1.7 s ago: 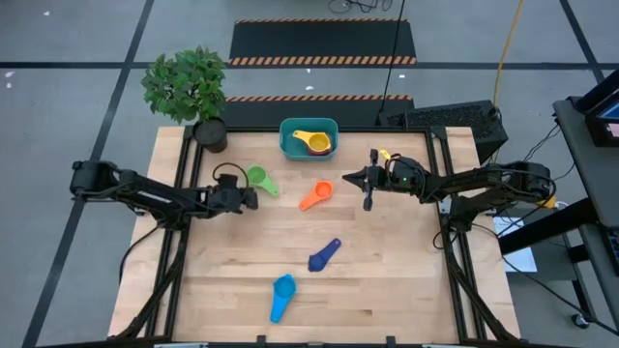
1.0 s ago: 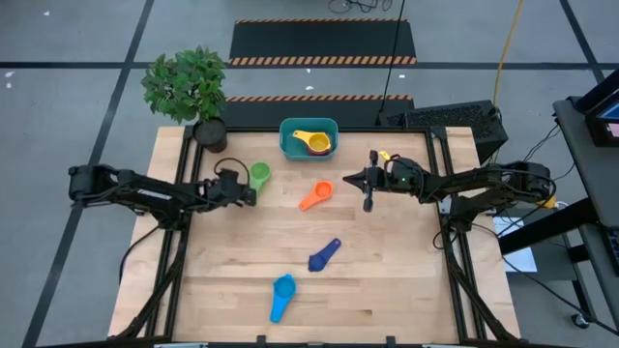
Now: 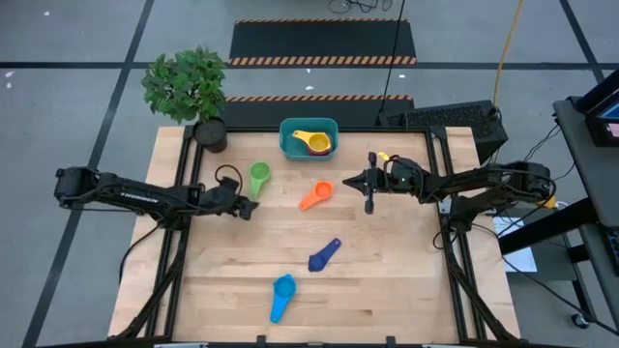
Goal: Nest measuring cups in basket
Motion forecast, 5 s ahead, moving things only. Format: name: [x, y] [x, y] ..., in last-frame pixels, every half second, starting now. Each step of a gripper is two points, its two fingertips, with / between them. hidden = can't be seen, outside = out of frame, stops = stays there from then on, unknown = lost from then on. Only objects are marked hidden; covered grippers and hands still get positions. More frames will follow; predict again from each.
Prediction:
green measuring cup: [258, 178] [258, 178] [259, 177] [260, 176] [260, 176] [260, 176] [260, 176] [261, 176] [265, 174] [280, 175] [295, 181]
robot's left gripper: [249, 199]/[259, 204] [248, 193]/[257, 197] [251, 196]/[258, 199] [253, 193]/[258, 195] [251, 187]/[260, 190] [253, 187]/[261, 189] [252, 189]/[260, 191] [260, 189]/[268, 192] [267, 191]/[267, 192] [275, 191]/[275, 191] [282, 197]/[282, 197]
robot's right gripper: [342, 181]/[342, 181] [342, 181]/[342, 181] [342, 181]/[342, 181] [342, 181]/[342, 181] [342, 181]/[342, 181] [342, 181]/[342, 181] [342, 181]/[342, 181] [342, 181]/[342, 181] [342, 181]/[342, 181] [338, 176]/[338, 175] [327, 178]/[328, 173]

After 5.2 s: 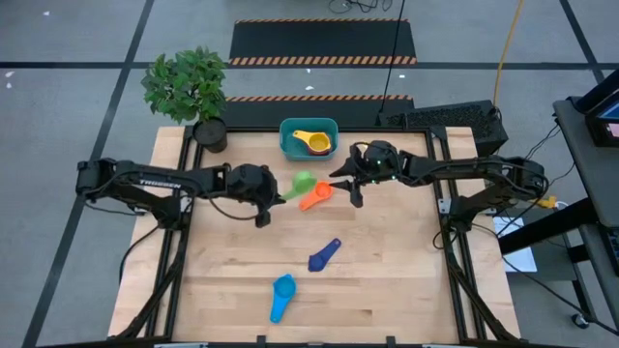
green measuring cup: [300, 185] [301, 189] [303, 191] [305, 194] [307, 193] [307, 190] [311, 177] [317, 142] [313, 127] [312, 130] [315, 134]
robot's left gripper: [286, 200]/[286, 201] [285, 202]/[285, 202] [288, 204]/[288, 205] [288, 203]/[288, 203] [289, 203]/[289, 203] [289, 202]/[289, 202] [280, 178]/[284, 193] [264, 160]/[271, 177] stops
robot's right gripper: [329, 184]/[329, 176] [325, 187]/[325, 179] [320, 194]/[319, 187] [322, 197]/[321, 190] [321, 195]/[320, 190] [321, 191]/[321, 191] [324, 180]/[324, 180] [334, 144]/[334, 144] [327, 133]/[327, 133] [325, 136]/[325, 136] [326, 140]/[326, 140]

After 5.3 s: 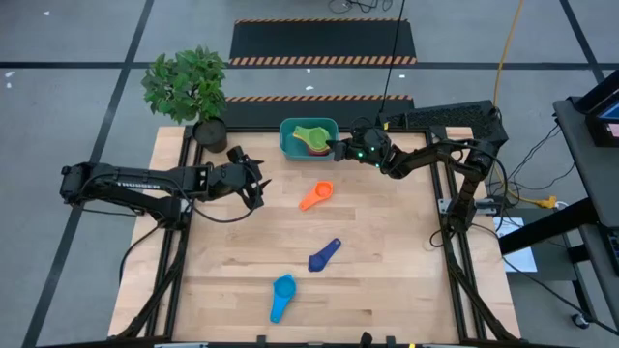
robot's left gripper: [264, 162]/[271, 179] [266, 164]/[272, 181] [268, 166]/[274, 183] [273, 170]/[278, 187] [284, 193]/[287, 210] [291, 250]/[292, 261] [270, 299]/[273, 308] [271, 319]/[277, 334] [268, 320]/[274, 336] [265, 301]/[274, 316] [270, 302]/[277, 316]
robot's right gripper: [326, 141]/[326, 141] [326, 144]/[327, 144] [328, 142]/[330, 141] [324, 150]/[327, 147] [338, 182]/[339, 176] [346, 209]/[347, 203] [346, 219]/[346, 213] [351, 242]/[350, 236] stops

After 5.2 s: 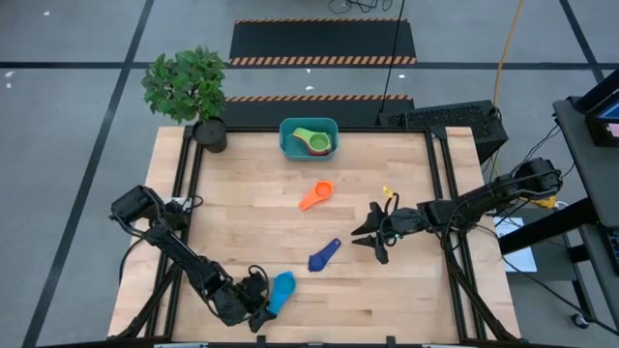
light blue measuring cup: [280, 291] [281, 292] [295, 292] [303, 285] [305, 278] [304, 278] [302, 278] [299, 281] [297, 283] stops
robot's left gripper: [271, 306]/[276, 317] [276, 312]/[277, 319] [283, 311]/[283, 312] [289, 300]/[288, 301] [286, 293]/[286, 293] [284, 293]/[283, 294] [282, 294]/[281, 295] [278, 298]/[278, 298] [274, 299]/[274, 299] stops
robot's right gripper: [351, 241]/[351, 234] [349, 234]/[349, 228] [346, 231]/[345, 224] [341, 234]/[340, 226] [329, 244]/[327, 241] [327, 253]/[327, 250] [325, 266]/[325, 265] [317, 273]/[317, 273] stops

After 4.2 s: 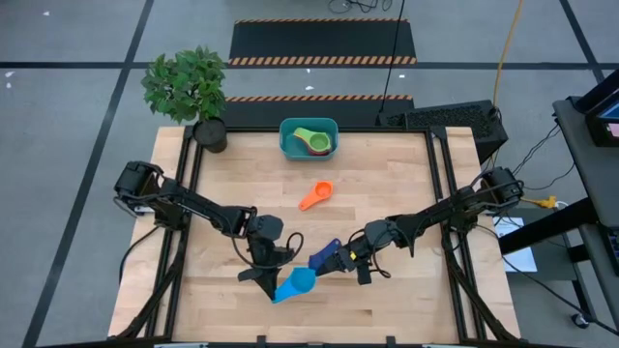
light blue measuring cup: [296, 283] [295, 284] [295, 284] [294, 280] [293, 268] [296, 224] [310, 160] [313, 140] stops
robot's left gripper: [273, 299]/[273, 299] [274, 299]/[273, 299] [272, 299]/[272, 299] [282, 292]/[280, 293] [282, 274]/[275, 285] [279, 208]/[282, 227] [274, 184]/[282, 202] [277, 189]/[286, 206] [278, 190]/[287, 207] [279, 194]/[286, 211] [278, 196]/[286, 213]
robot's right gripper: [317, 272]/[317, 273] [314, 274]/[313, 275] [312, 272]/[312, 273] [312, 272]/[312, 272] [310, 264]/[310, 264] [311, 228]/[311, 228] [322, 163]/[322, 163] [324, 145]/[324, 145] [318, 141]/[318, 141] stops

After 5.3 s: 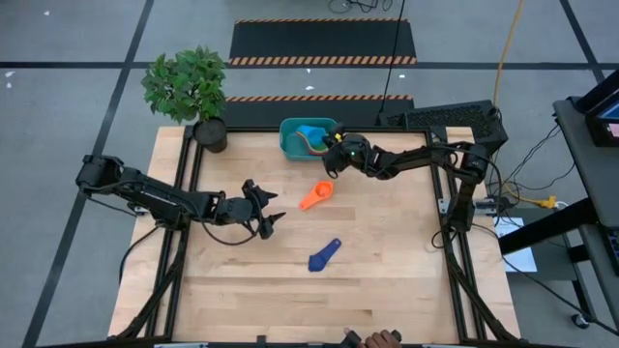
robot's left gripper: [278, 196]/[286, 213] [277, 196]/[285, 214] [278, 198]/[285, 214] [281, 201]/[288, 219] [288, 207]/[294, 225] [299, 202]/[306, 220] [303, 194]/[311, 211] [304, 197]/[312, 211] [308, 203]/[310, 208] [308, 205]/[308, 205] [308, 214]/[308, 214]
robot's right gripper: [322, 138]/[322, 137] [324, 141]/[323, 137] [325, 144]/[325, 138] [329, 146]/[330, 138] [335, 169]/[336, 161] [346, 175]/[348, 166] [355, 172]/[357, 164] [355, 172]/[357, 164] [354, 172]/[356, 163] [350, 179]/[352, 171] [347, 188]/[348, 180]

